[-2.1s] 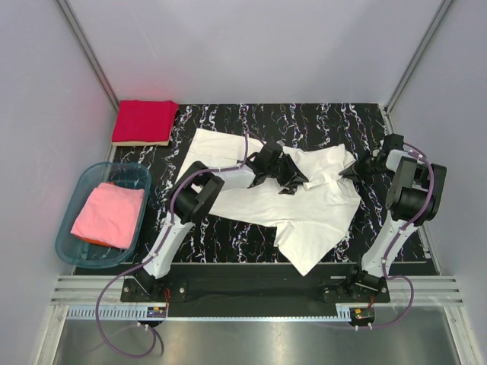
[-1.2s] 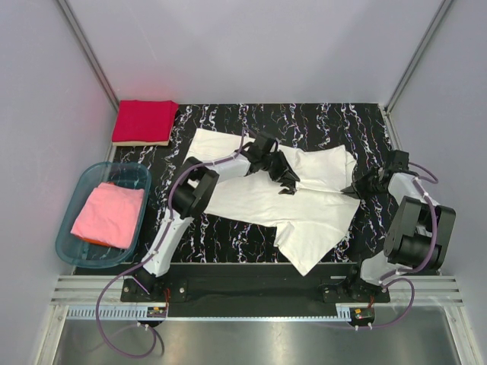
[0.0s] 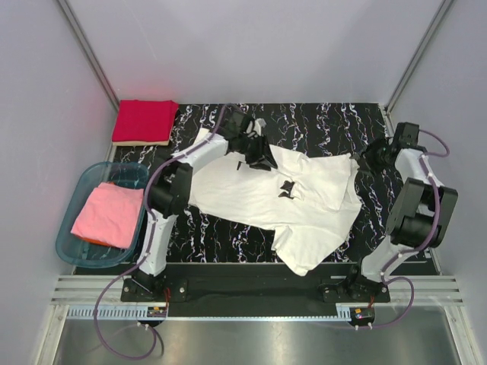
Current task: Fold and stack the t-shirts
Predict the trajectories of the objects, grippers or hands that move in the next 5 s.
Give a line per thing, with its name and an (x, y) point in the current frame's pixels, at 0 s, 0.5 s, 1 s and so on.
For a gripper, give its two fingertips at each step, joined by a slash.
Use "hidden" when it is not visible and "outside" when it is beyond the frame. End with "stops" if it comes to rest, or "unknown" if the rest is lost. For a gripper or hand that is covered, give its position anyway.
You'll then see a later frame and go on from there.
robot's left gripper: (271, 169)/(276, 167) (226, 145)/(231, 142) (221, 148)/(225, 144) (219, 149)/(222, 146) (217, 149)/(220, 146) (216, 151)/(221, 147) (250, 160)/(255, 157) (282, 190)/(289, 187) (289, 184)/(296, 182) (293, 187)/(299, 184) (294, 187)/(299, 185)
robot's right gripper: (351, 158)/(358, 169) (348, 147)/(356, 158) (347, 154)/(350, 158) (360, 165)/(360, 165) (367, 165)/(367, 165) (365, 156)/(373, 167) (347, 176)/(356, 189) (332, 201)/(336, 209) (331, 206)/(336, 214) (331, 206)/(337, 215) (335, 207)/(340, 216)

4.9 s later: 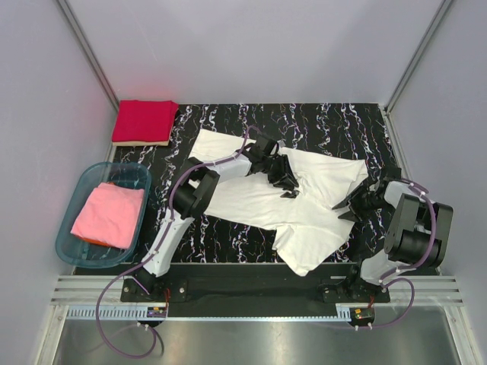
white t-shirt: (279, 194) (279, 194) (279, 194) (279, 194) (279, 194) (278, 197) (278, 198) (278, 198) (278, 198) (279, 196) (285, 183)
robot's left gripper: (294, 187)/(298, 185) (296, 186)/(297, 186) (297, 187)/(297, 187) (296, 188)/(296, 188) (294, 186)/(294, 186) (289, 191)/(289, 191) (279, 192)/(283, 191) (244, 139)/(249, 137) (228, 139)/(231, 135) (220, 136)/(222, 131) (218, 127)/(220, 123)
robot's right gripper: (334, 208)/(339, 216) (335, 206)/(338, 213) (332, 209)/(335, 215) (334, 210)/(334, 210) (335, 210)/(335, 210) (333, 222)/(333, 222) (333, 219)/(337, 226) (354, 160)/(364, 174) (355, 166)/(360, 172) (360, 167)/(360, 167) (363, 149)/(363, 149)

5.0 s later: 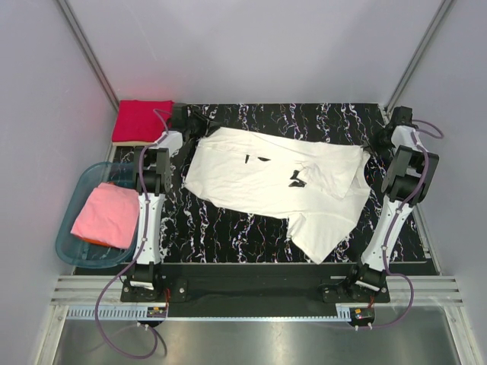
robot's left gripper: (218, 127)/(219, 122) (213, 127)/(216, 122) (209, 132)/(216, 127) (209, 176)/(215, 175) (198, 184)/(202, 183) (168, 195)/(177, 191) (182, 202)/(192, 196) (184, 197)/(184, 197) stops
robot's right gripper: (364, 148)/(364, 148) (368, 145)/(371, 150) (373, 145)/(386, 159) (320, 178)/(337, 189) (322, 180)/(339, 191) (320, 181)/(335, 193) (319, 195)/(335, 209) (327, 204)/(335, 215) (342, 230)/(348, 238) (342, 229)/(347, 238) (343, 232)/(343, 233)

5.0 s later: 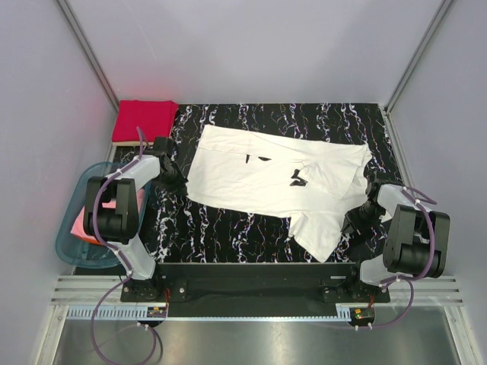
white t-shirt: (286, 180) (287, 182) (286, 175) (285, 167) (284, 163) stops
robot's left gripper: (187, 194)/(187, 194) (186, 192)/(186, 192) (186, 178)/(186, 178) (192, 159)/(192, 159) (195, 148)/(195, 148) (195, 146)/(195, 146) (195, 146)/(197, 145) (196, 146)/(201, 144) (210, 162)/(211, 162) (208, 167)/(209, 166) (207, 167)/(208, 166)
robot's right gripper: (343, 232)/(343, 233) (346, 232)/(346, 232) (353, 208)/(353, 208) (353, 184)/(353, 184) (355, 170)/(355, 170) (353, 164)/(353, 164) (352, 162)/(356, 167) (320, 144)/(329, 151) (286, 176)/(286, 176) (289, 179)/(289, 179) (292, 171)/(292, 171)

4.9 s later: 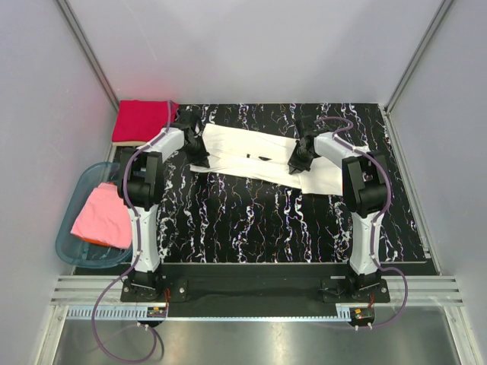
robot's left gripper: (207, 167)/(208, 166) (207, 167)/(208, 166) (206, 167)/(208, 166) (212, 155)/(213, 154) (213, 150)/(215, 148) (207, 154)/(211, 151) (209, 161)/(214, 159) (222, 164)/(226, 162) (226, 165)/(230, 163) (222, 169)/(225, 167) (219, 169)/(222, 167)
robot's right gripper: (291, 173)/(291, 173) (294, 162)/(294, 162) (291, 158)/(294, 160) (289, 165)/(292, 167) (292, 158)/(296, 161) (290, 147)/(298, 152) (340, 161)/(349, 171) (343, 167)/(352, 175) (344, 162)/(349, 167) (355, 166)/(356, 166) (353, 162)/(357, 168)

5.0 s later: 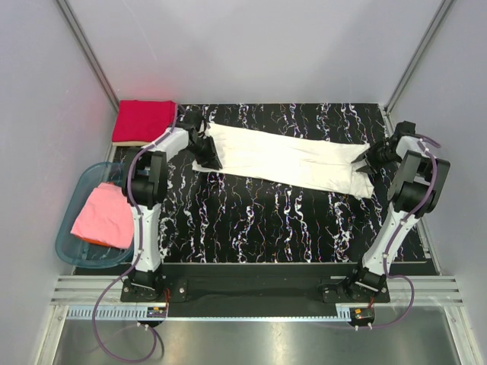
robot's left gripper: (218, 169)/(221, 167) (235, 162)/(239, 160) (286, 171)/(292, 168) (295, 177)/(301, 174) (299, 177)/(303, 173) (302, 178)/(305, 176) (304, 176)/(305, 175) (307, 166)/(308, 166) (306, 156)/(306, 156) (307, 153)/(307, 152) (304, 152)/(304, 152)
robot's right gripper: (353, 162)/(357, 169) (352, 168)/(356, 174) (349, 176)/(356, 187) (346, 183)/(354, 194) (345, 182)/(352, 193) (345, 183)/(351, 194) (345, 186)/(349, 192) (349, 175)/(349, 175) (351, 155)/(351, 155) (351, 144)/(351, 144) (347, 137)/(347, 137)

